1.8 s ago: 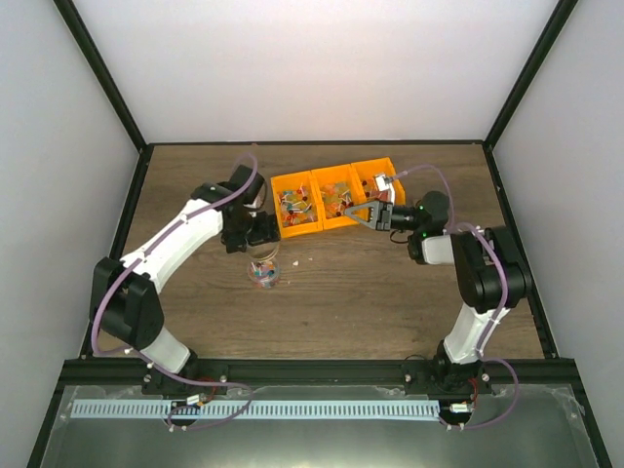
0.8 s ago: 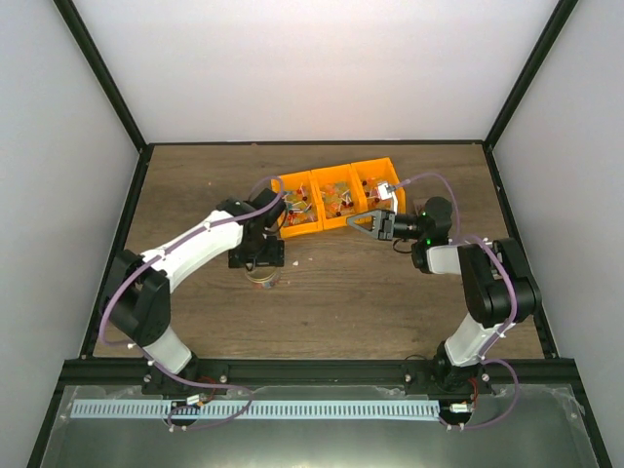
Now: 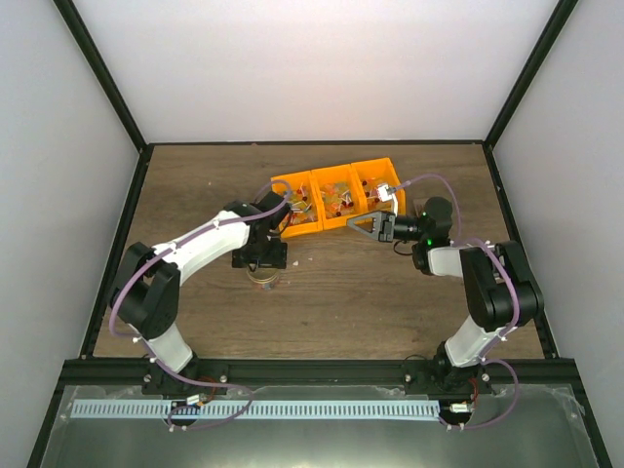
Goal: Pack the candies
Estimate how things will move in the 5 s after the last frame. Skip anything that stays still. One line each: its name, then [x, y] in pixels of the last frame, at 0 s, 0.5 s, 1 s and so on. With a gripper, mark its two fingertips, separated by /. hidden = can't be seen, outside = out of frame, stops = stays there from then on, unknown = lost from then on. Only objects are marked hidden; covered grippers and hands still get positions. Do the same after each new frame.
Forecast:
robot's left gripper: [248, 265]/[279, 266] [245, 265]/[279, 266] [241, 260]/[277, 261] [248, 259]/[272, 260] [248, 267]/[271, 268] [249, 267]/[272, 268] [251, 261]/[275, 263] [252, 265]/[275, 266] [241, 233]/[278, 233] [226, 249]/[260, 252] [230, 247]/[261, 258]
robot's right gripper: [349, 222]/[348, 221] [349, 222]/[349, 222] [349, 229]/[349, 228] [348, 228]/[348, 228] [348, 228]/[348, 228] [348, 228]/[348, 228] [347, 229]/[348, 228] [347, 229]/[348, 228] [334, 229]/[334, 229] [330, 230]/[328, 237] [328, 234]/[327, 244]

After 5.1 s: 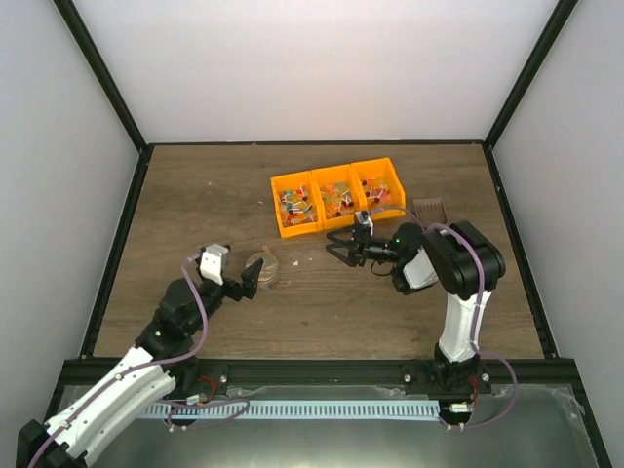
robot's left gripper: [233, 247]/[264, 262] [242, 259]/[272, 274] [236, 259]/[267, 271] [239, 253]/[269, 266] [247, 258]/[276, 273] [252, 261]/[280, 275] [238, 258]/[269, 268] [240, 265]/[271, 276] [246, 267]/[276, 281] [247, 272]/[276, 287] [252, 268]/[280, 282]
robot's right gripper: [328, 235]/[326, 247] [327, 229]/[325, 240] [328, 229]/[326, 240] [324, 217]/[322, 228] [329, 220]/[328, 231] [334, 219]/[332, 230] [334, 216]/[332, 228] [335, 217]/[333, 229] [336, 216]/[334, 230] [337, 217]/[335, 231] [341, 214]/[338, 229]

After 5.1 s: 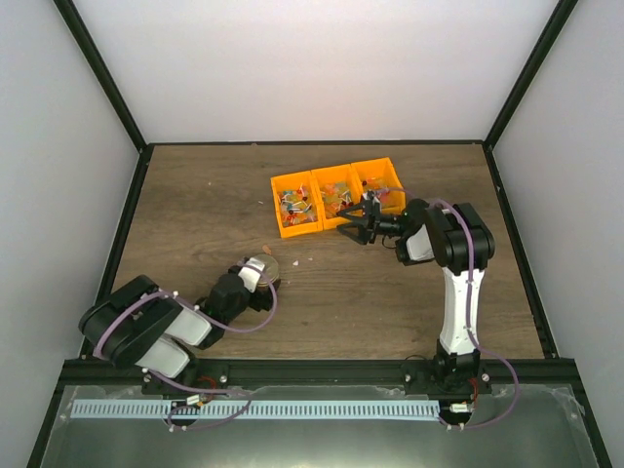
gold jar lid: [263, 269] [277, 270] [295, 272] [307, 273] stops
glass jar of candies: [265, 274] [278, 275] [296, 276] [308, 277] stops
robot's left gripper: [255, 268]/[281, 282] [266, 265]/[288, 282] [295, 266]/[310, 289] [307, 267]/[318, 292] [307, 268]/[319, 295] [307, 265]/[319, 290] [306, 266]/[317, 291] [306, 266]/[317, 291] [305, 266]/[317, 291] [306, 268]/[317, 293] [306, 271]/[316, 296]
robot's right gripper: [340, 213]/[338, 227] [340, 212]/[338, 227] [350, 213]/[349, 226] [336, 244]/[345, 249] [332, 251]/[342, 256] [332, 251]/[341, 256] [320, 259]/[328, 261] [317, 257]/[323, 258] [315, 258]/[316, 258] [319, 265]/[319, 265] [321, 274]/[321, 274]

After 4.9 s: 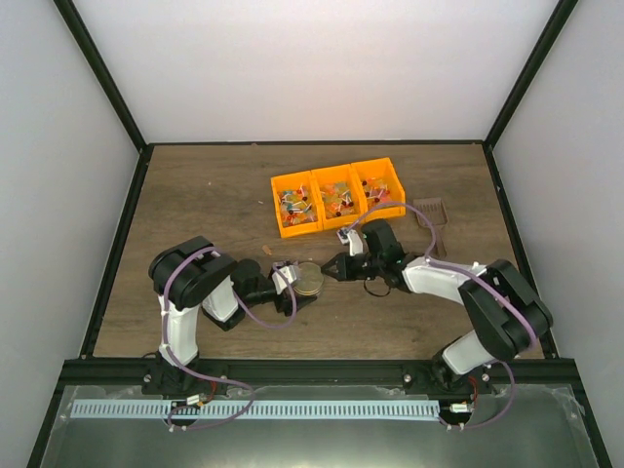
robot's right gripper: [321, 272]/[321, 272] [321, 308]/[321, 308] [329, 251]/[339, 252] [317, 257]/[323, 256] [314, 260]/[317, 260] [315, 260]/[316, 260] [319, 268]/[319, 268] [319, 299]/[319, 299] [318, 259]/[322, 258] [314, 257]/[317, 256] [314, 258]/[315, 258]

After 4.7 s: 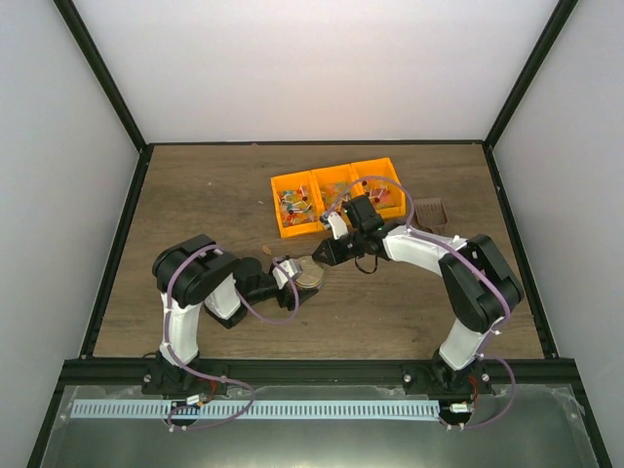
robot's left gripper: [306, 266]/[317, 289] [307, 267]/[318, 291] [311, 273]/[320, 298] [313, 276]/[321, 301] [309, 266]/[320, 289] [309, 266]/[320, 289] [309, 266]/[320, 289] [309, 266]/[320, 289] [311, 269]/[320, 293] [314, 275]/[322, 300] [315, 275]/[322, 301]
robot's right gripper: [314, 257]/[316, 257] [316, 259]/[316, 259] [321, 268]/[321, 268] [327, 277]/[327, 277] [326, 308]/[326, 308] [319, 257]/[325, 256] [313, 257]/[317, 255] [314, 258]/[316, 257] [318, 261]/[318, 261] [324, 271]/[324, 271] [328, 278]/[328, 278]

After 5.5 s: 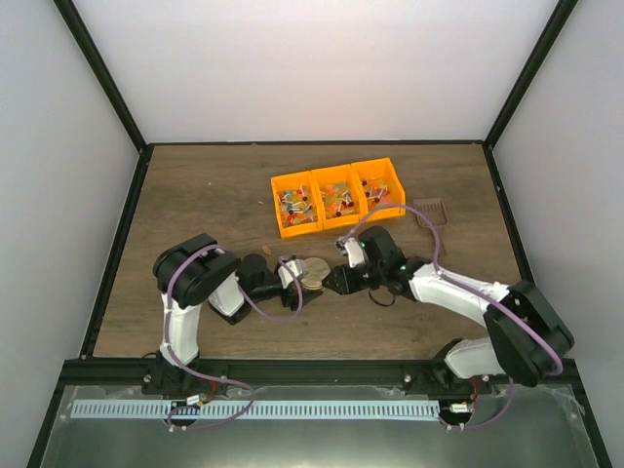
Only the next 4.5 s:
robot's right gripper: [323, 282]/[329, 281] [308, 259]/[314, 257] [310, 257]/[315, 255] [313, 257]/[313, 257] [323, 265]/[323, 265] [329, 283]/[329, 283] [331, 265]/[336, 264] [316, 252]/[320, 251] [310, 251]/[313, 250] [307, 250]/[307, 249]

